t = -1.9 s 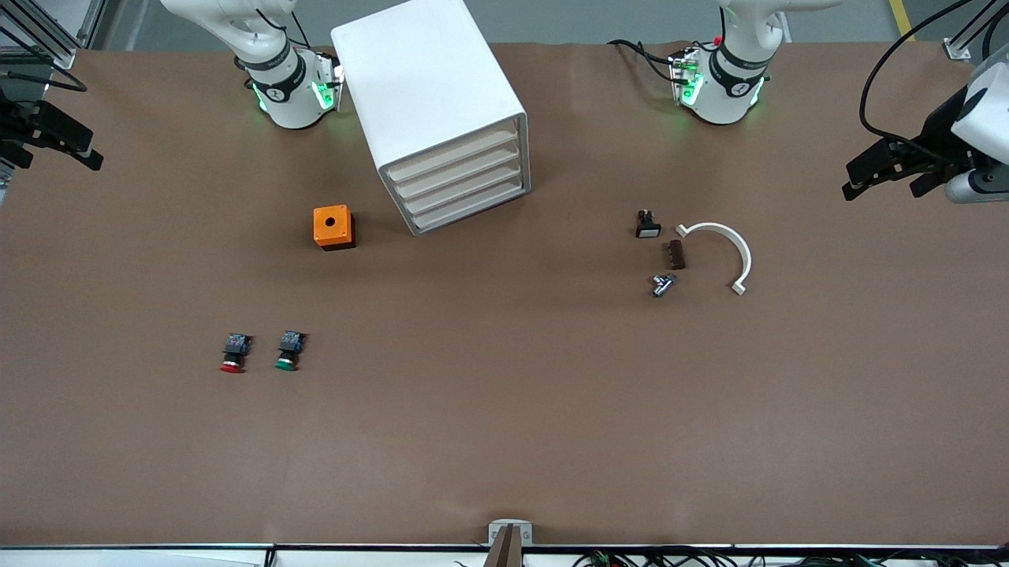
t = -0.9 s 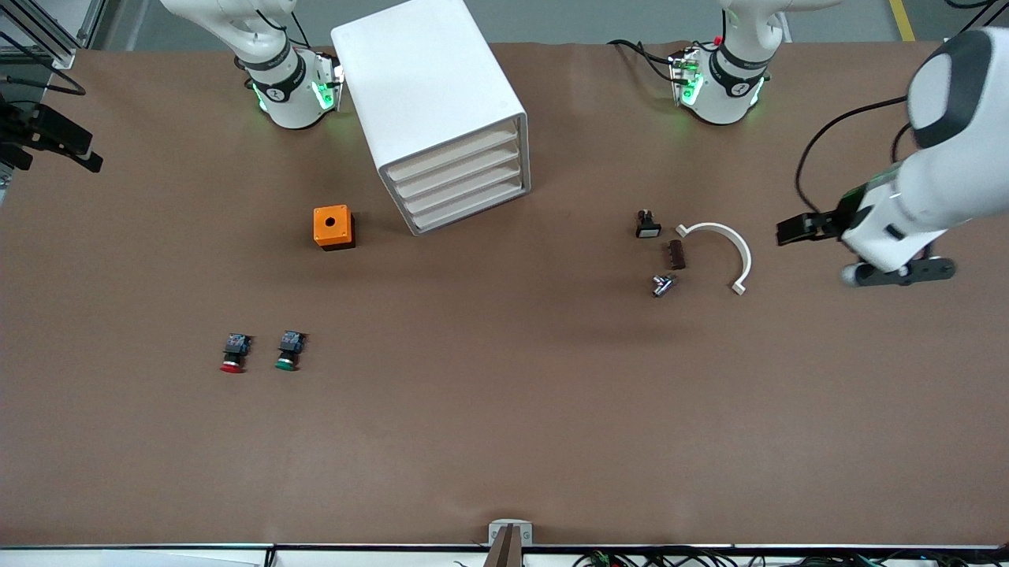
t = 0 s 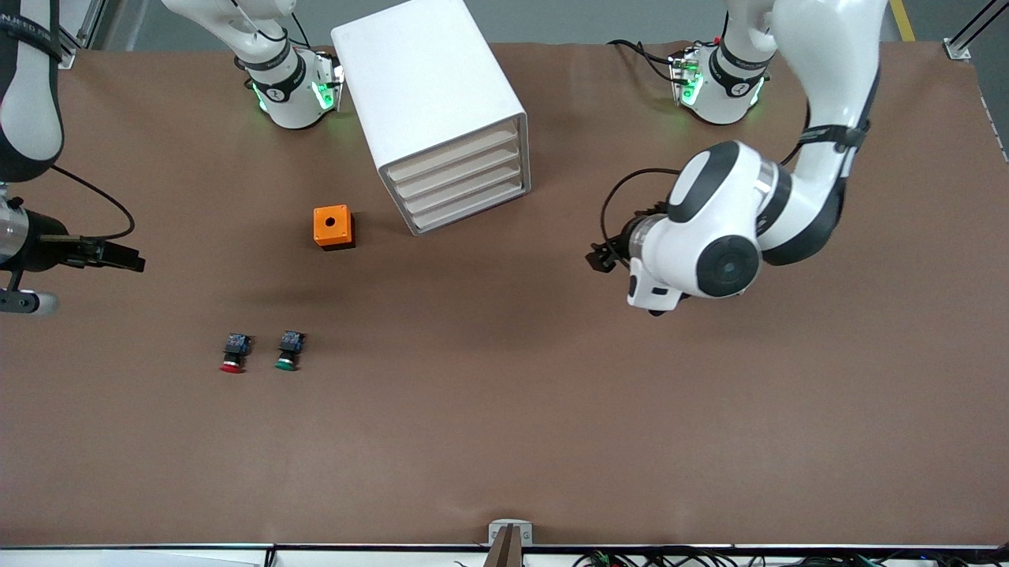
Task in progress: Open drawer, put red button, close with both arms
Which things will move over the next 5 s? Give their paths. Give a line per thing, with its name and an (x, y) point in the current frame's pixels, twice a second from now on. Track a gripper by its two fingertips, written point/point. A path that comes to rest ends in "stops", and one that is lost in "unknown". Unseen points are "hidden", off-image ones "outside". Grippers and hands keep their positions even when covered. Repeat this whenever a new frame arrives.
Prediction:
red push button: (235, 353) (235, 353) (235, 353) (235, 353) (235, 353) (235, 353) (235, 353) (232, 356) (238, 352) (262, 330) (317, 278)
white cabinet drawer: (434, 120) (434, 120) (434, 120) (434, 120) (434, 120) (434, 120) (434, 120) (434, 120) (445, 141) (456, 162) (464, 177)
robot's left gripper: (594, 247)/(634, 216) (539, 238)/(561, 198) (506, 223)/(515, 184) (490, 204)/(493, 174) (486, 189)/(488, 169) (482, 177)/(483, 158) (472, 160)/(473, 147) (472, 154)/(472, 149) (481, 170)/(481, 166) (496, 195)/(496, 191) (508, 215)/(508, 210)
robot's right gripper: (86, 263)/(141, 267) (141, 307)/(186, 311) (178, 334)/(220, 337) (199, 337)/(237, 343) (213, 337)/(251, 342) (219, 339)/(256, 344) (232, 342)/(251, 345) (230, 346)/(246, 348) (231, 344)/(248, 347) (263, 318)/(280, 325) (323, 256)/(339, 268)

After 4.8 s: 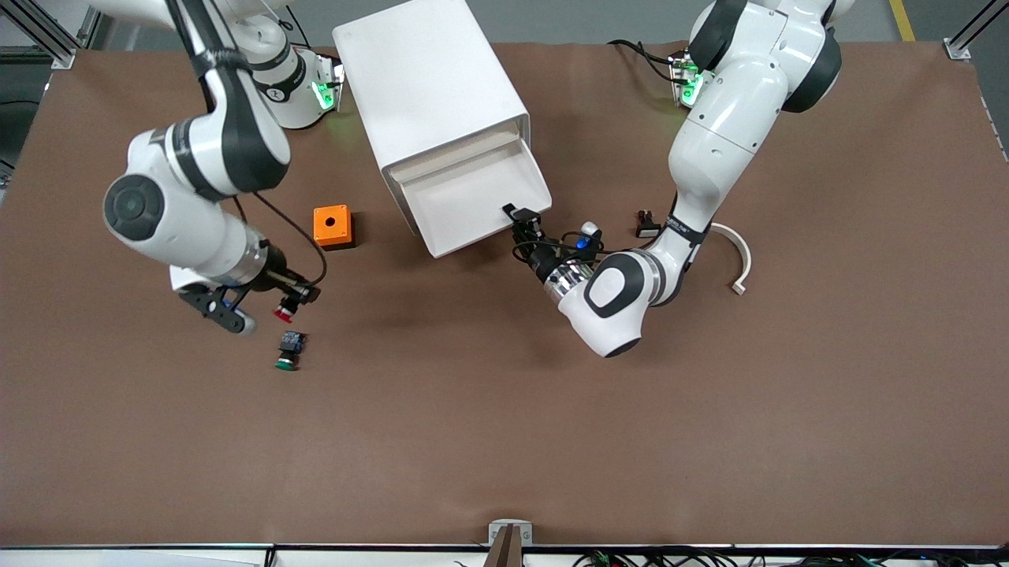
red push button: (290, 304) (353, 244) (421, 209) (445, 206) (469, 202) (481, 202) (482, 204) (482, 203) (482, 203) (482, 203) hidden
robot's left gripper: (505, 209)/(505, 205) (511, 222)/(512, 214) (513, 244)/(523, 212) (511, 255)/(537, 215) (537, 274)/(573, 240) (543, 307)/(584, 282) (537, 312)/(579, 291) (529, 309)/(570, 287) (505, 285)/(546, 266) (489, 267)/(531, 252) (477, 255)/(519, 241)
robot's right gripper: (299, 284)/(315, 294) (365, 224)/(381, 238) (430, 195)/(444, 210) (469, 190)/(481, 204) (485, 190)/(496, 205) (490, 188)/(500, 202) (477, 184)/(501, 217) (421, 206)/(452, 241) (324, 214)/(366, 244) (213, 227)/(263, 247) (132, 238)/(191, 243)

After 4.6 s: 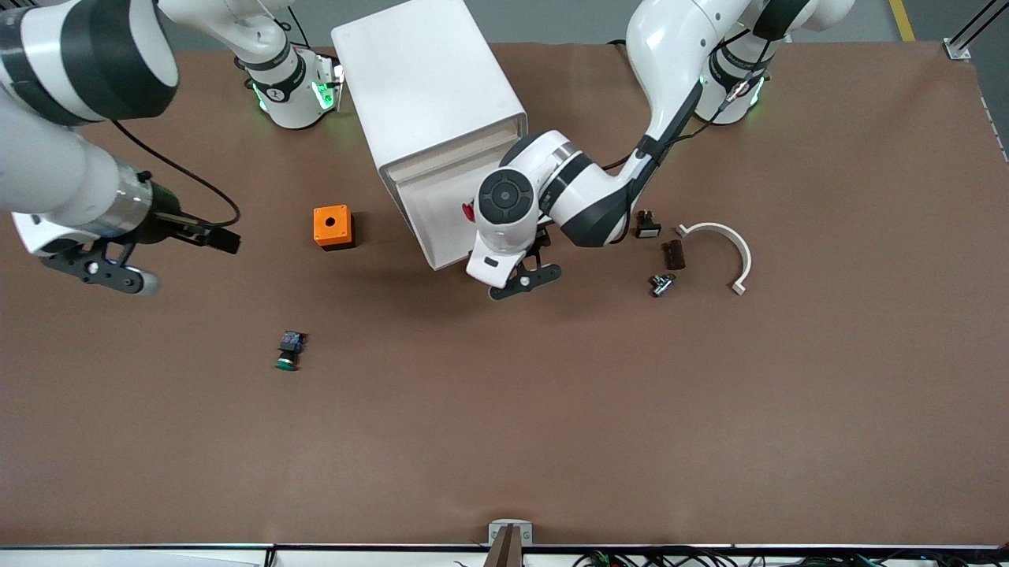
white cabinet drawer: (467, 184) (459, 172) (446, 146) (439, 131) (436, 125) stops
robot's left gripper: (487, 265)/(529, 250) (471, 248)/(513, 235) (449, 221)/(490, 209) (440, 208)/(481, 196) (435, 197)/(475, 186) (432, 193)/(472, 181) (432, 193)/(472, 181) (459, 245)/(500, 226) (526, 302)/(564, 274) (561, 324)/(596, 292) (648, 304)/(692, 281)
robot's right gripper: (180, 229)/(234, 246) (125, 239)/(184, 243) (80, 239)/(143, 243) (58, 221)/(122, 226) (31, 187)/(98, 194) (58, 178)/(121, 183) (55, 164)/(118, 168) (54, 163)/(117, 166) (54, 166)/(117, 168) (53, 166)/(116, 169) (45, 165)/(107, 169)

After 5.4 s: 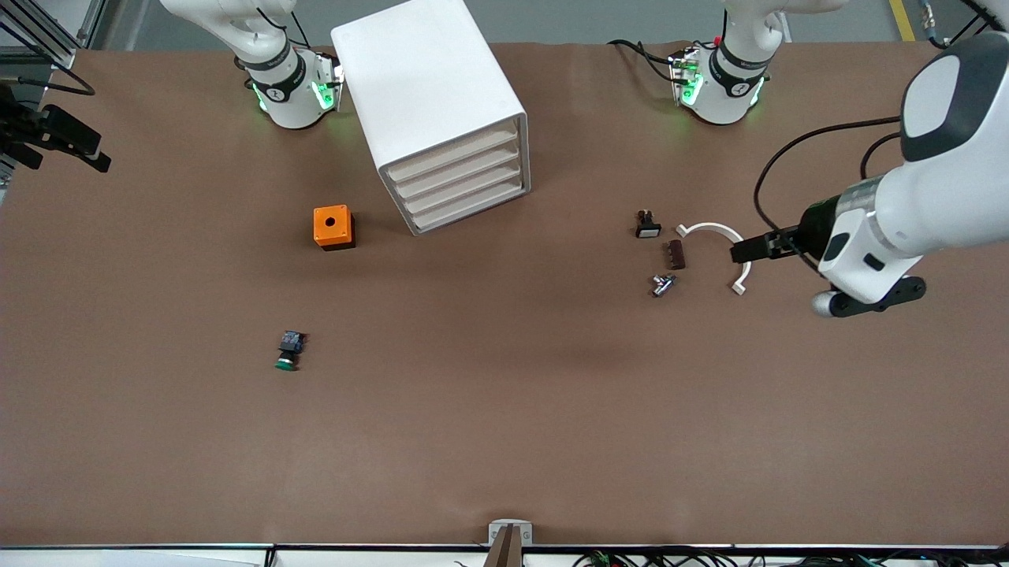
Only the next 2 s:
robot's left gripper: (731, 257)/(784, 245) (790, 223)/(847, 218) (792, 213)/(849, 209) (811, 201)/(871, 198) (844, 189)/(907, 187)

